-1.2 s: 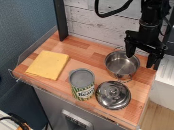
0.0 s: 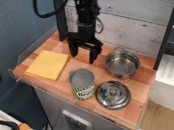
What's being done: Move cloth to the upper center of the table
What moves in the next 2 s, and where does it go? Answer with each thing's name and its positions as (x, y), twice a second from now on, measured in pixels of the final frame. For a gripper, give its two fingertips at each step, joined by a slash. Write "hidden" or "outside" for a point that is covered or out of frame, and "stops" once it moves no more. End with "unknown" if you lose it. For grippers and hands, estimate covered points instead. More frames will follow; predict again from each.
yellow cloth: (48, 65) (48, 65) (48, 65) (52, 62) (68, 56)
black robot gripper: (74, 57)/(91, 64) (49, 62)/(64, 69) (36, 67)/(50, 73) (42, 65)/(55, 71) (59, 59)/(71, 65)

